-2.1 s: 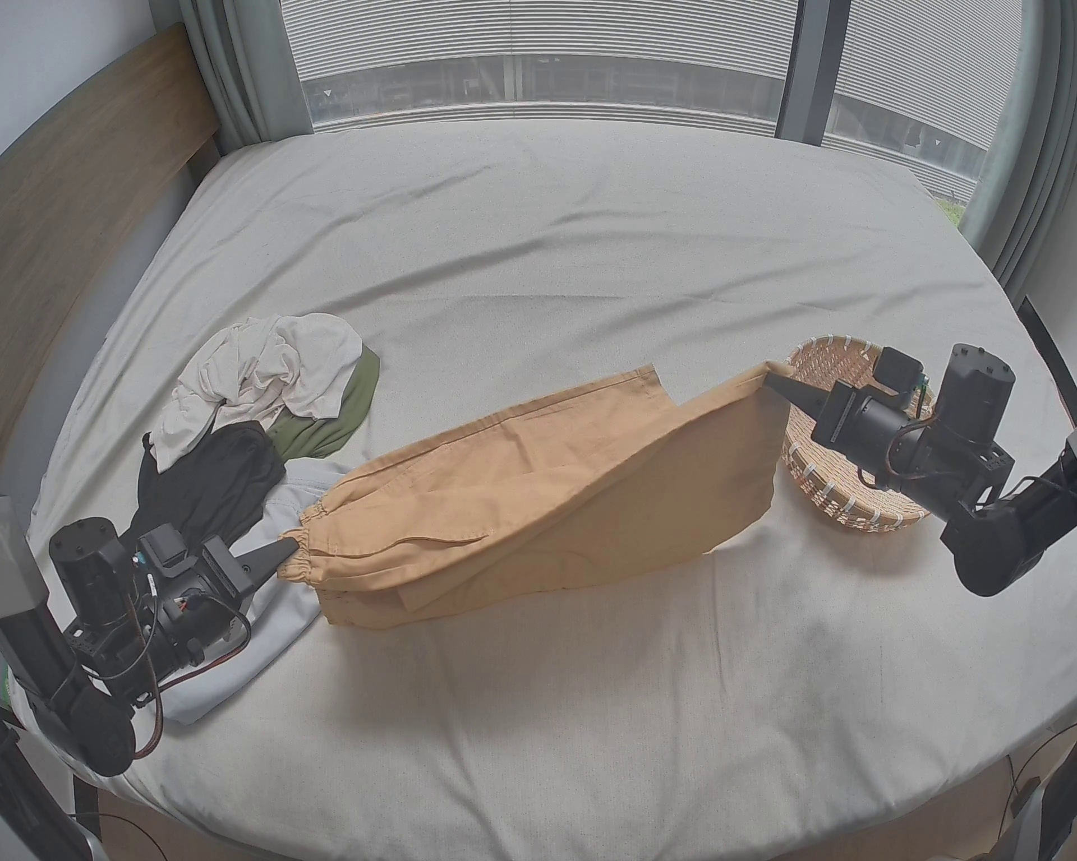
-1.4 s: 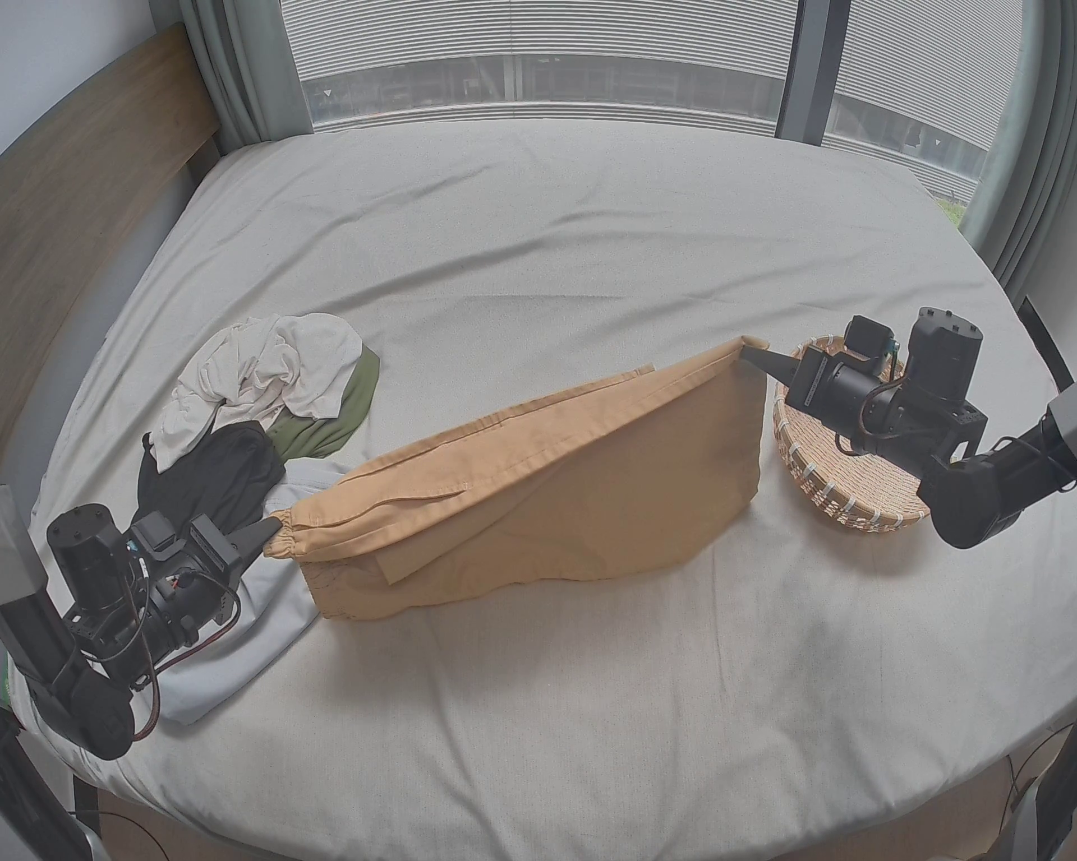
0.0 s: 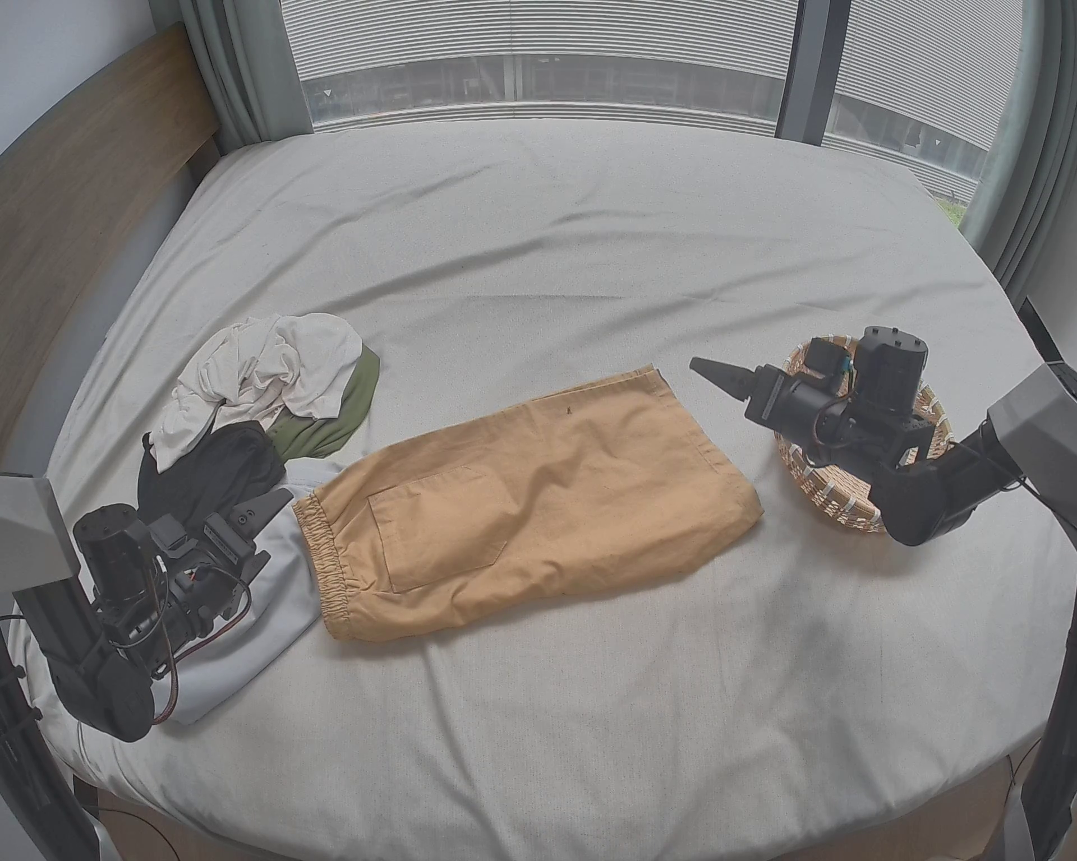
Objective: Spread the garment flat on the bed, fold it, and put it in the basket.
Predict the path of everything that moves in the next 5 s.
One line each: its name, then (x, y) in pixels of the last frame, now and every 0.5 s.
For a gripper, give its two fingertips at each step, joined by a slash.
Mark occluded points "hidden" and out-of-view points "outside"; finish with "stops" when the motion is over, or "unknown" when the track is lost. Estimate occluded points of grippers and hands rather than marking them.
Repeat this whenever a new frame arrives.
tan shorts: (525, 506) (527, 506) (527, 506) (527, 506) (527, 506) (534, 512) (566, 545) (591, 573) (599, 583) stops
robot's left gripper: (268, 554)/(290, 497) (321, 561)/(354, 518) (312, 557)/(367, 545) (312, 572)/(367, 562) (304, 590)/(360, 579) (296, 611)/(353, 596) (302, 626)/(358, 610) (317, 618)/(373, 601) (325, 616)/(381, 599) (352, 610)/(406, 595) (397, 590)/(447, 568)
robot's right gripper: (698, 367)/(745, 389) (717, 488)/(762, 517) (704, 519)/(751, 547) (686, 491)/(732, 522) (659, 463)/(696, 493) (692, 500)/(695, 502) (732, 556)/(735, 558) (764, 608)/(767, 609) (749, 605)/(802, 622) (834, 593)/(879, 620) (853, 568)/(895, 597)

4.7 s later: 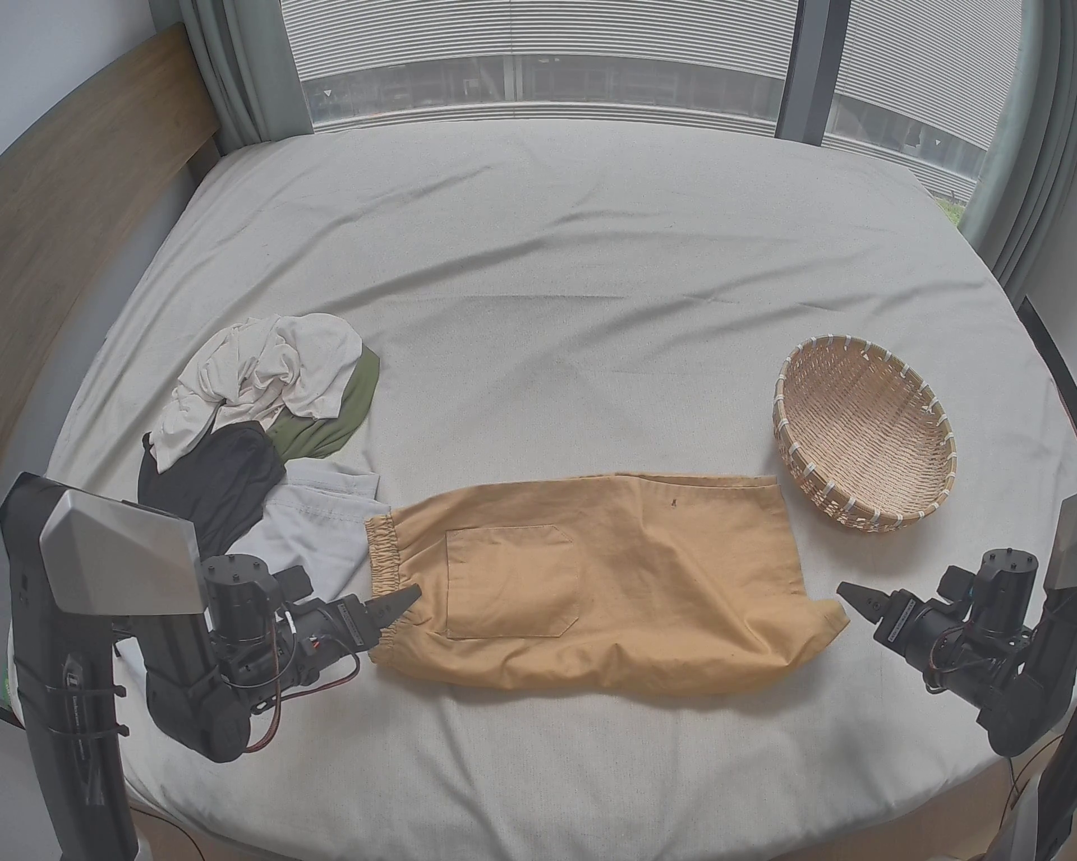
tan shorts: (601, 585) (601, 585) (594, 590) (508, 594) (493, 597) (545, 592) (580, 591) (586, 598) stops
robot's left gripper: (367, 603)/(420, 586) (407, 588)/(452, 568) (395, 579)/(402, 576) (293, 574)/(299, 570) (312, 559)/(319, 555) (447, 521)/(455, 519) (570, 521)/(579, 520) (581, 541)/(614, 538) (546, 566)/(620, 560) (418, 592)/(490, 595) (340, 594)/(410, 604)
robot's right gripper: (847, 580)/(890, 609) (854, 565)/(896, 595) (852, 565)/(894, 595) (827, 558)/(868, 584) (807, 558)/(849, 582) (798, 564)/(841, 586) (792, 566)/(834, 587) (789, 566)/(831, 587) (767, 589)/(812, 607) (713, 623)/(761, 640) (674, 629)/(725, 644)

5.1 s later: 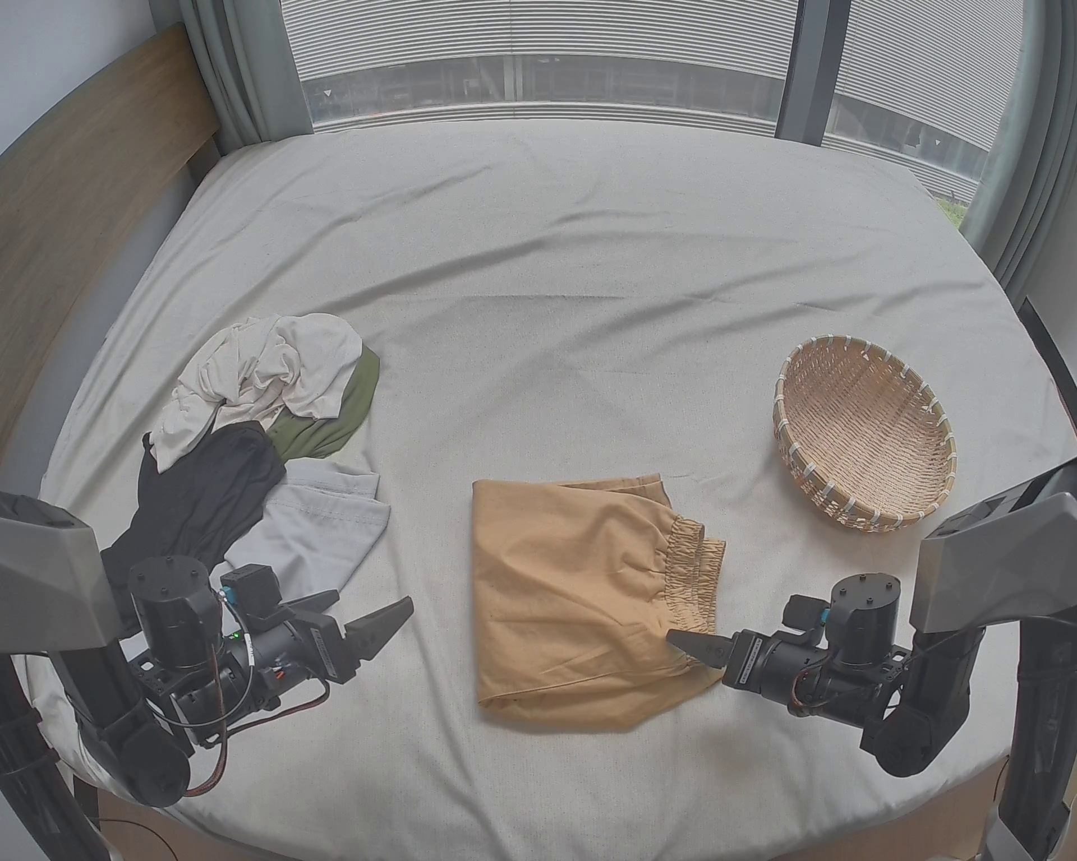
tan shorts: (592, 602) (591, 602) (587, 599) (596, 585) (616, 547) (653, 493) (667, 483) (743, 435) (834, 378) (867, 380) (861, 433)
robot's right gripper: (671, 629)/(722, 644) (640, 624)/(690, 640) (660, 616)/(669, 619) (651, 564)/(659, 567) (680, 500)/(686, 504) (719, 441)/(725, 445) (733, 426)/(739, 430) (804, 365)/(808, 372) (905, 306)/(909, 313) (911, 343)/(921, 354) (888, 420)/(927, 448)

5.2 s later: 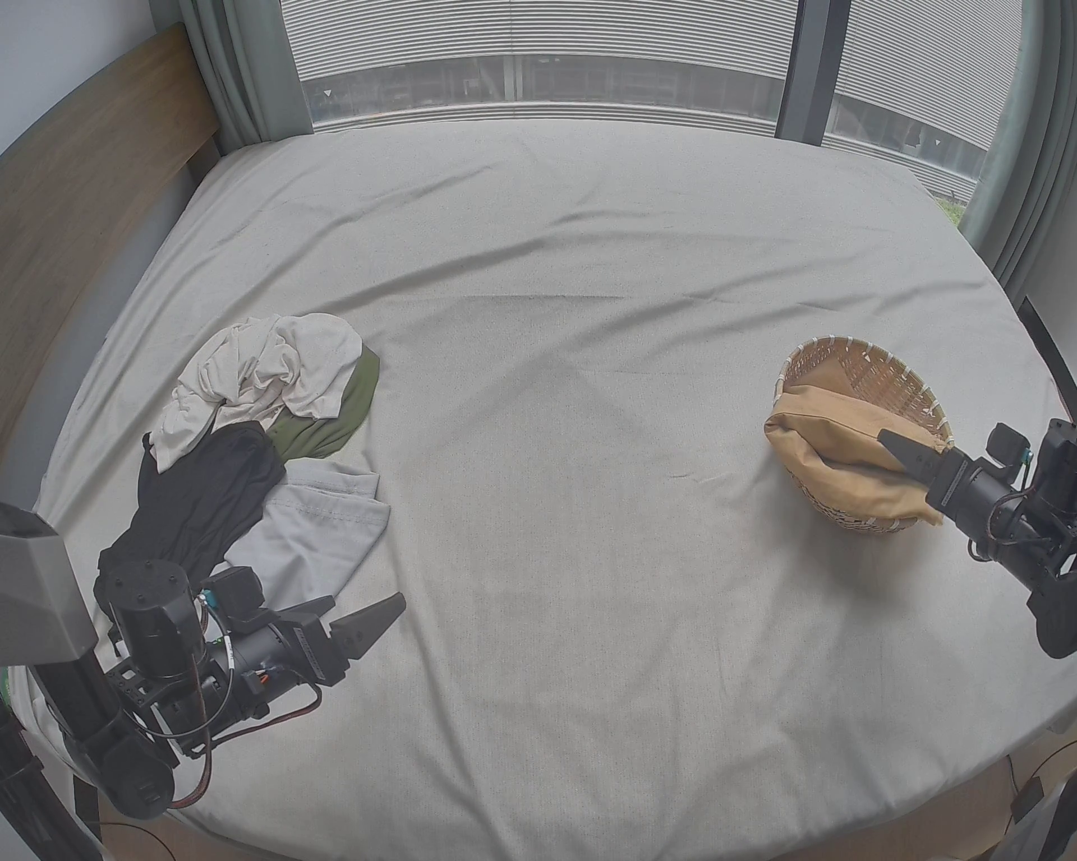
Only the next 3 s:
robot's left gripper: (334, 598)/(402, 600) (310, 552)/(372, 561) (212, 673)/(274, 718) (129, 735)/(190, 790) (45, 718)/(115, 755) (32, 710)/(106, 748) (45, 719)/(118, 759)
robot's right gripper: (881, 430)/(921, 457) (844, 508)/(887, 501) (926, 647)/(958, 606) (987, 728)/(1026, 684) (1020, 712)/(1073, 679) stops

